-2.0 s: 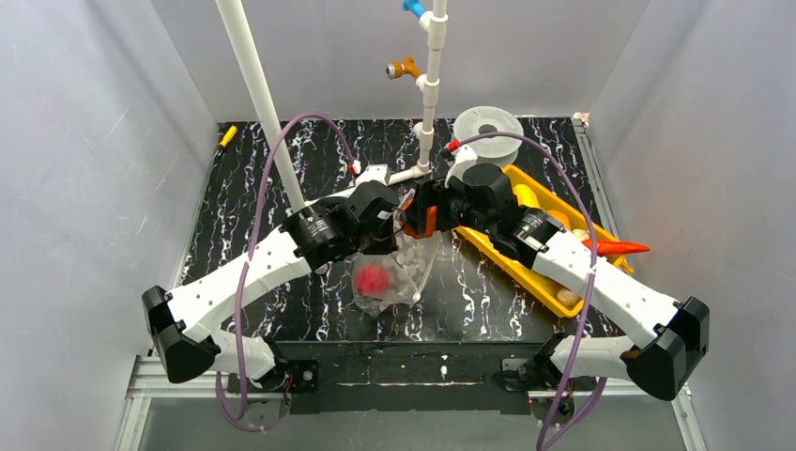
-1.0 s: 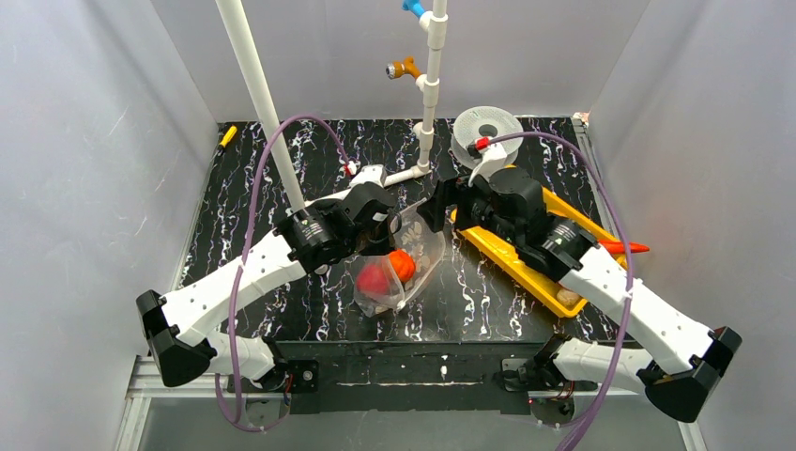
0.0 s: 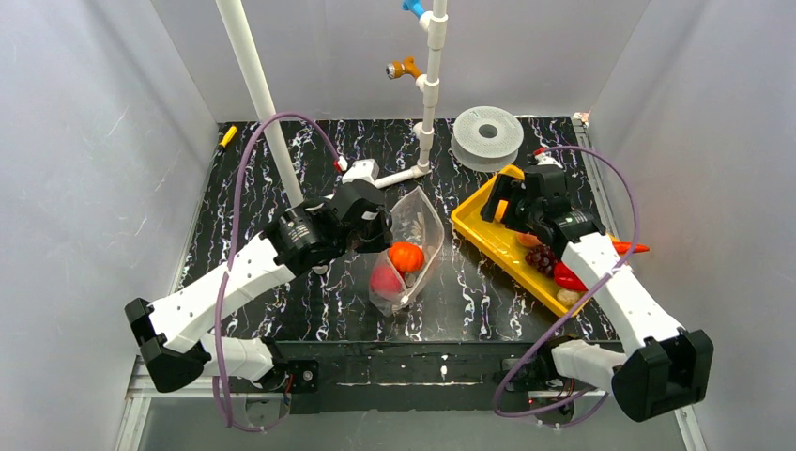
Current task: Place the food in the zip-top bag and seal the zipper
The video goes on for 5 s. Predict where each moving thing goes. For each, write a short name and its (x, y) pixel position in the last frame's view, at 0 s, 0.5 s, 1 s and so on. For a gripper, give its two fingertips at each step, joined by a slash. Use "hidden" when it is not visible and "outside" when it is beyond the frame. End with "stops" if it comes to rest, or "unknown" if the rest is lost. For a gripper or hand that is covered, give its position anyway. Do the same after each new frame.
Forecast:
peach: (531, 234) (531, 234) (532, 234) (529, 234) (526, 224) (490, 203) (439, 212) (420, 224) (417, 238) (416, 255) (416, 266)
robot's right gripper: (483, 211)/(517, 221) (507, 214)/(542, 226) (521, 222)/(553, 237) (519, 224)/(546, 237) (517, 217)/(544, 230) (484, 202)/(512, 207) (430, 222)/(451, 207) (411, 239)/(431, 220) (414, 252)/(435, 232) (413, 255)/(439, 230) (420, 252)/(446, 225)

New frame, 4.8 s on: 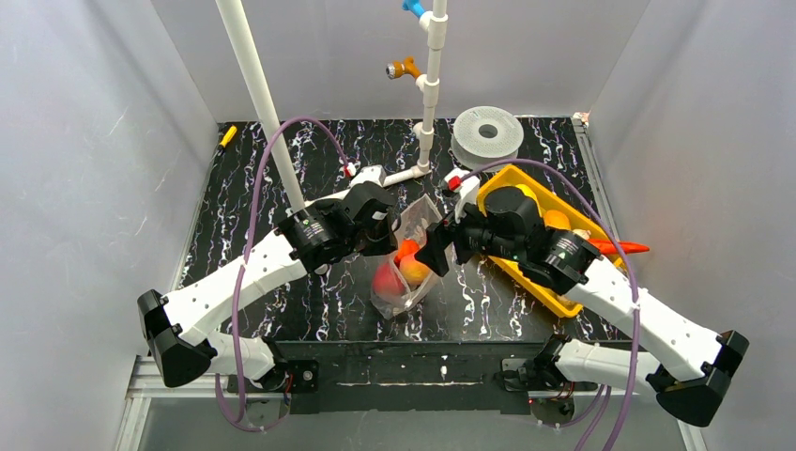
yellow bell pepper: hidden (502, 203) (502, 203) (502, 203) (503, 205) (503, 206) (501, 205) (501, 199) (497, 192) (478, 193) (452, 217)
robot's right gripper: (415, 255)/(441, 230) (437, 234)/(467, 211) (502, 198)/(543, 204) (492, 200)/(526, 212) (489, 197)/(521, 199) (489, 205)/(520, 204) (487, 205)/(516, 204) (487, 206)/(512, 205) (486, 193)/(514, 194) (470, 191)/(495, 191) (426, 233)/(445, 220)

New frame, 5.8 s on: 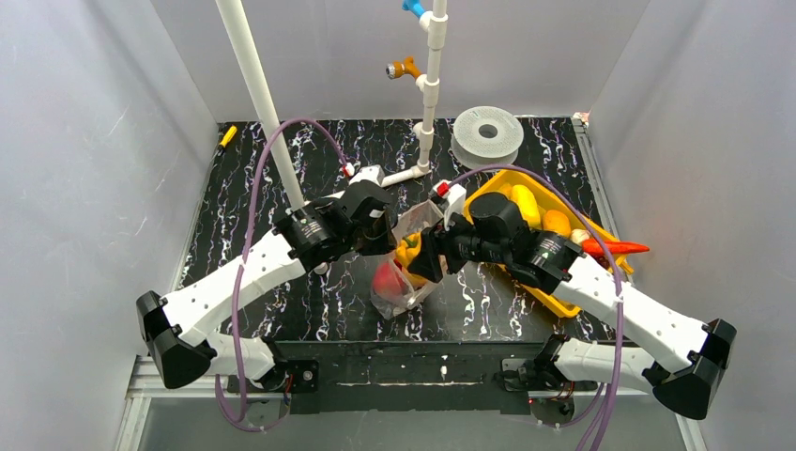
yellow bell pepper: (413, 253) (404, 271) (396, 284) (397, 286) stops
yellow mango: (525, 206) (525, 206) (525, 206) (525, 206) (525, 206) (525, 206) (525, 207) (525, 208) (522, 202) (504, 189) (467, 202)
robot's right gripper: (409, 267)/(427, 250) (405, 279)/(424, 260) (406, 277)/(430, 253) (432, 245)/(464, 225) (492, 194)/(533, 196) (521, 177)/(555, 192) (510, 196)/(542, 205) (513, 208)/(540, 213) (511, 207)/(535, 211) (482, 193)/(507, 196) (460, 216)/(481, 209)

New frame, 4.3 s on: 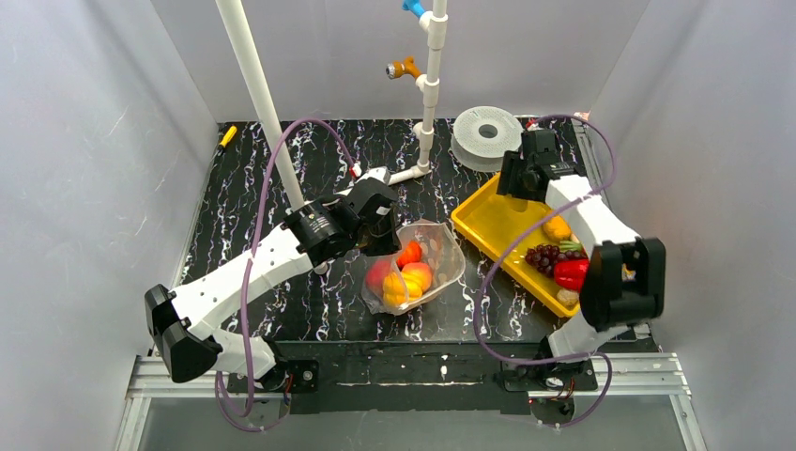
yellow mango: (519, 192) (481, 186) (446, 225) (428, 240) (417, 248) stops
robot's right gripper: (501, 190)/(526, 195) (471, 203)/(495, 202) (441, 245)/(456, 228) (420, 265)/(436, 250) (416, 267)/(439, 249) (422, 255)/(450, 237) (475, 219)/(514, 216) (551, 232)/(582, 258) (581, 258)/(600, 292) (573, 254)/(591, 287) (567, 257)/(586, 289)

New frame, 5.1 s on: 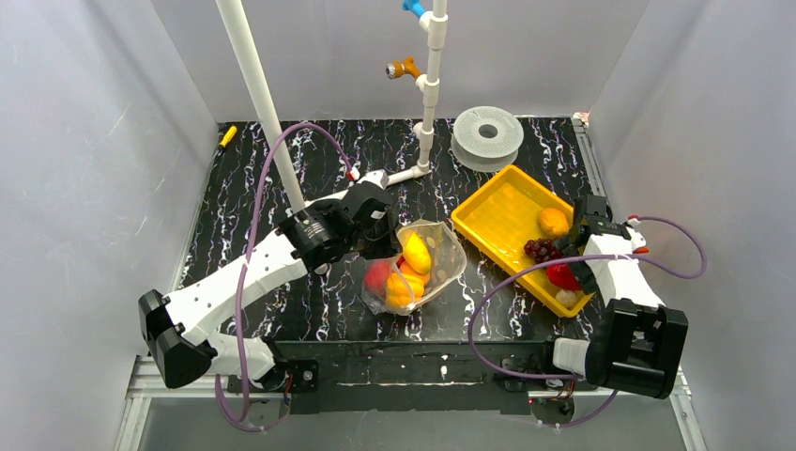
red bell pepper: (565, 273) (562, 268) (560, 254) (514, 236) (450, 245) (427, 261) (430, 271) stops
robot's right gripper: (566, 258)/(585, 289) (559, 258)/(576, 287) (560, 238)/(578, 265) (488, 216)/(512, 226) (419, 245)/(442, 234) (402, 254)/(432, 238) (422, 234)/(456, 220) (479, 207)/(520, 207) (523, 201)/(560, 217) (528, 201)/(560, 217) (539, 211)/(570, 223)

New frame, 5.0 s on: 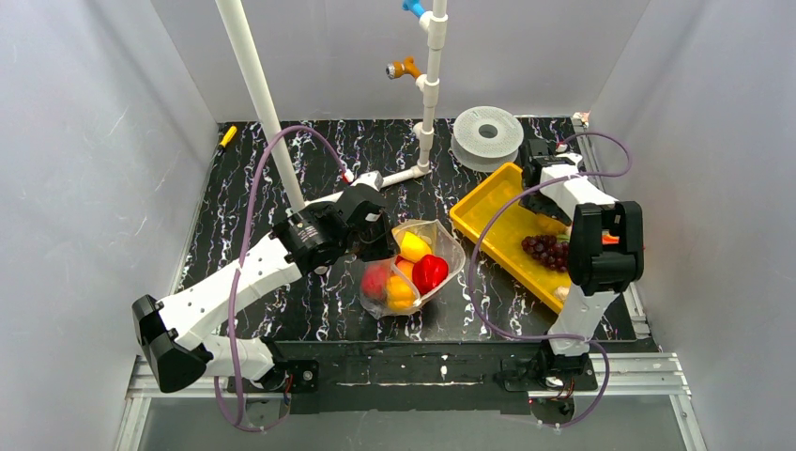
orange oval fruit: (550, 219) (552, 221) (548, 214) (533, 191) (495, 195) (446, 223) (419, 249) (403, 264) (392, 269) stops
robot's right gripper: (539, 211)/(570, 224) (539, 217)/(570, 229) (539, 217)/(564, 226) (523, 195)/(551, 205) (481, 198)/(510, 202) (435, 241)/(456, 230) (414, 262)/(436, 246) (412, 262)/(438, 245) (415, 277)/(441, 261) (412, 299)/(435, 295) (411, 299)/(431, 297)

